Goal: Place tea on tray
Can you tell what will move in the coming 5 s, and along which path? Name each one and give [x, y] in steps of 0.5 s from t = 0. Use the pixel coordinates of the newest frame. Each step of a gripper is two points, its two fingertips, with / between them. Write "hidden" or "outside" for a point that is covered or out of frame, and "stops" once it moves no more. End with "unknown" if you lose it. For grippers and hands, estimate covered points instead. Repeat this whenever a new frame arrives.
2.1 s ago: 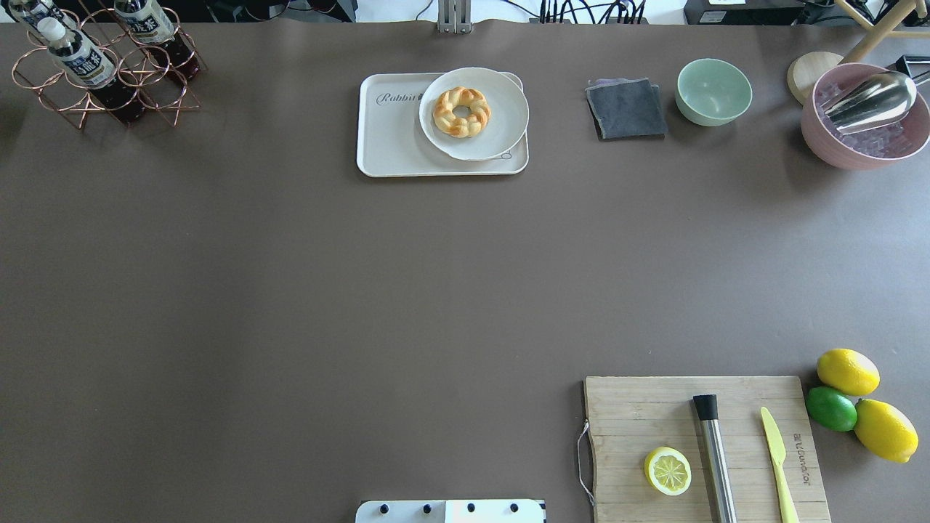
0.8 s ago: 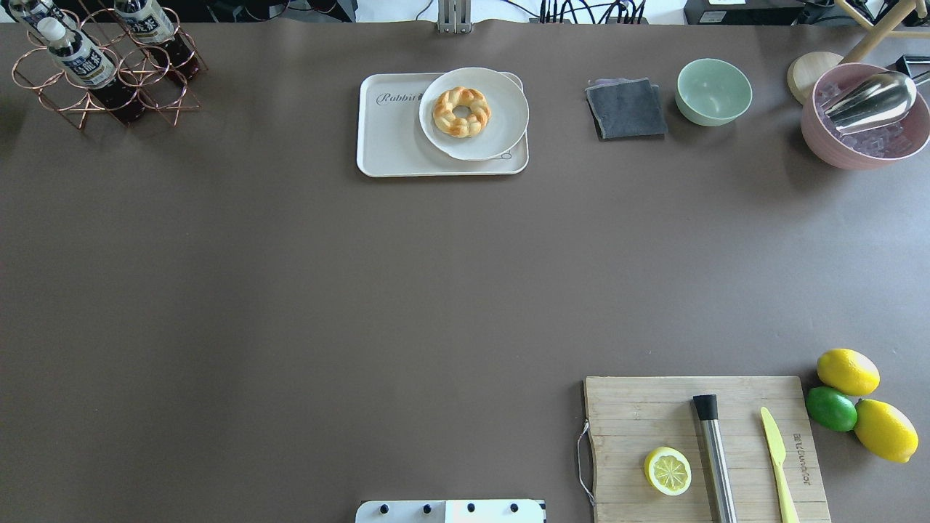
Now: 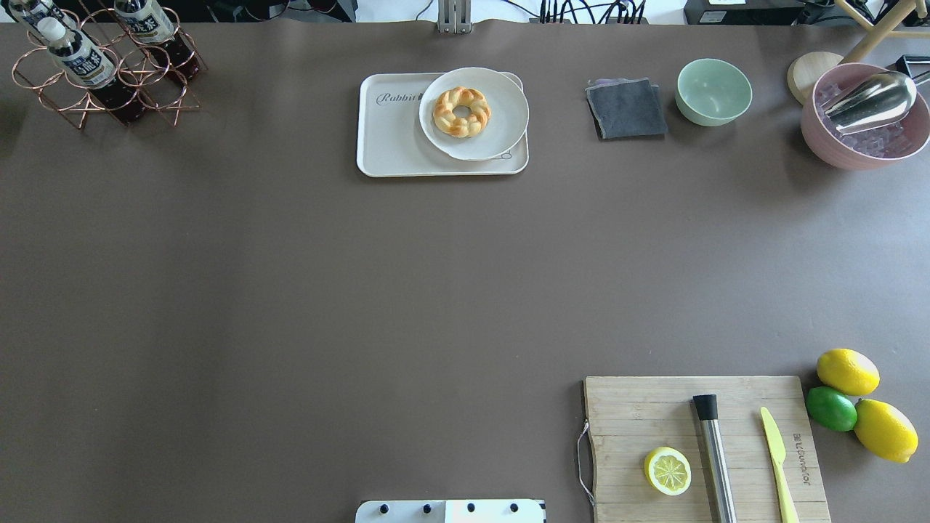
dark tea bottle with white cap: [94, 73] [94, 73] [94, 73] [94, 73] [94, 73] [94, 73] [94, 73] [94, 73] [77, 54] [58, 32] [39, 18]
robot's left gripper: outside outside outside outside/[15, 60] outside/[48, 8] [40, 18]/[89, 22] [39, 25]/[83, 29] [35, 26]/[75, 29] [42, 20]/[62, 22] outside outside

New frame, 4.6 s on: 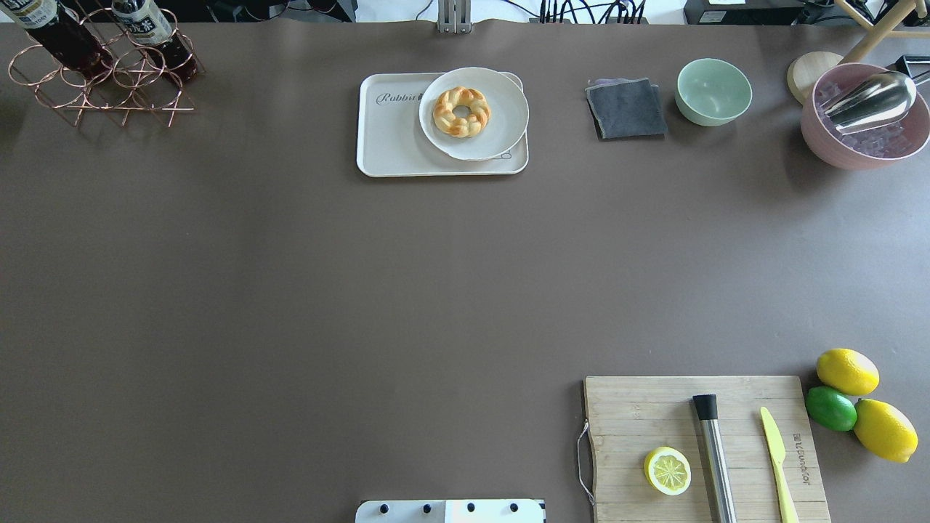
dark tea bottle with white cap: [52, 26] [34, 15] [168, 70] [259, 127] [343, 183] [426, 240] [435, 250] [442, 260] [448, 269] stops
robot's left gripper: outside outside outside [288, 101]/[307, 112] [411, 189]/[431, 201] [421, 204]/[440, 217] [431, 219]/[450, 232] [436, 227]/[454, 240] [427, 223]/[461, 247] [391, 201]/[446, 233] [225, 182]/[277, 196]
robot's right gripper: outside outside outside [928, 145]/outside [914, 146]/outside [905, 145]/outside [903, 144]/outside [903, 144]/outside [903, 144]/outside [894, 136]/outside [815, 120]/[857, 101]

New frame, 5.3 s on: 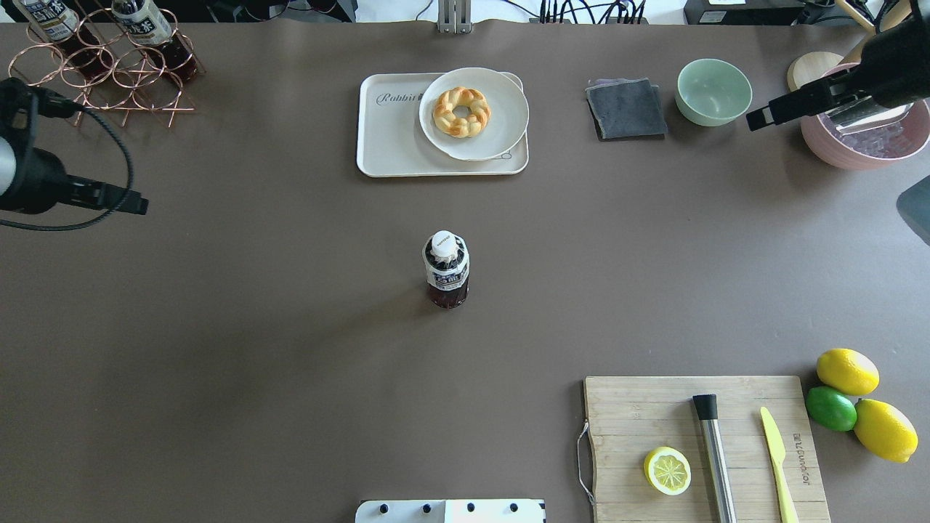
dark tea bottle with white cap: [448, 269] [448, 269] [448, 269] [448, 269] [448, 269] [448, 269] [448, 269] [447, 267] [434, 243] [404, 177] [368, 114]
robot's left gripper: [93, 196]/[149, 206] outside outside outside outside outside outside outside outside outside outside
robot's right gripper: [749, 109]/[792, 94] [590, 129]/[637, 106] [464, 229]/[513, 191] [425, 275]/[476, 233] [413, 267]/[465, 226] [411, 255]/[459, 217] [418, 248]/[462, 215] [421, 243]/[456, 217] [419, 218]/[438, 204] [388, 137]/[410, 125] [334, 58]/[357, 49]

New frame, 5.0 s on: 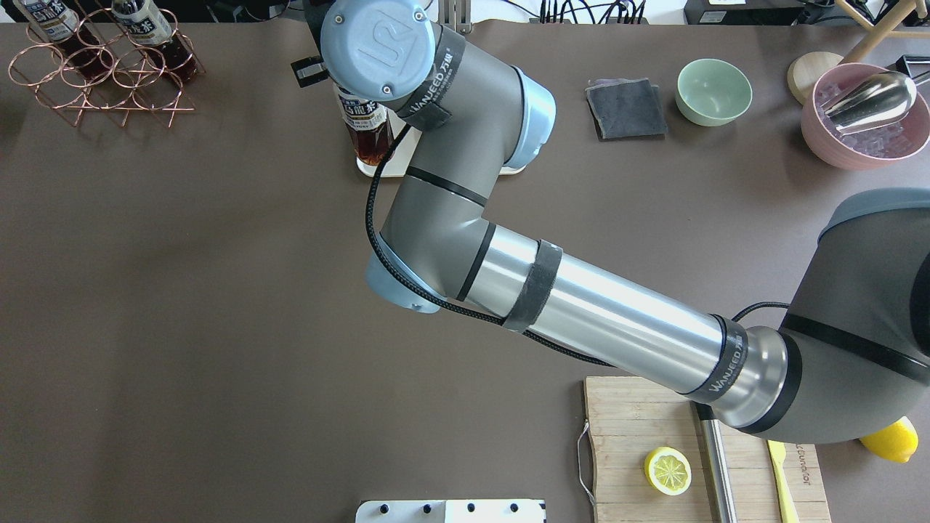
dark tea bottle with white cap: [365, 112] [366, 98] [376, 95] [385, 100] stops
robot's right gripper: [332, 55]/[354, 47] [334, 47]/[354, 40] [347, 45]/[367, 38] [358, 54]/[378, 47] [359, 57]/[382, 49] [330, 47]/[387, 29] [433, 59]/[489, 46] [611, 96]/[670, 92] [863, 180]/[922, 164] outside outside

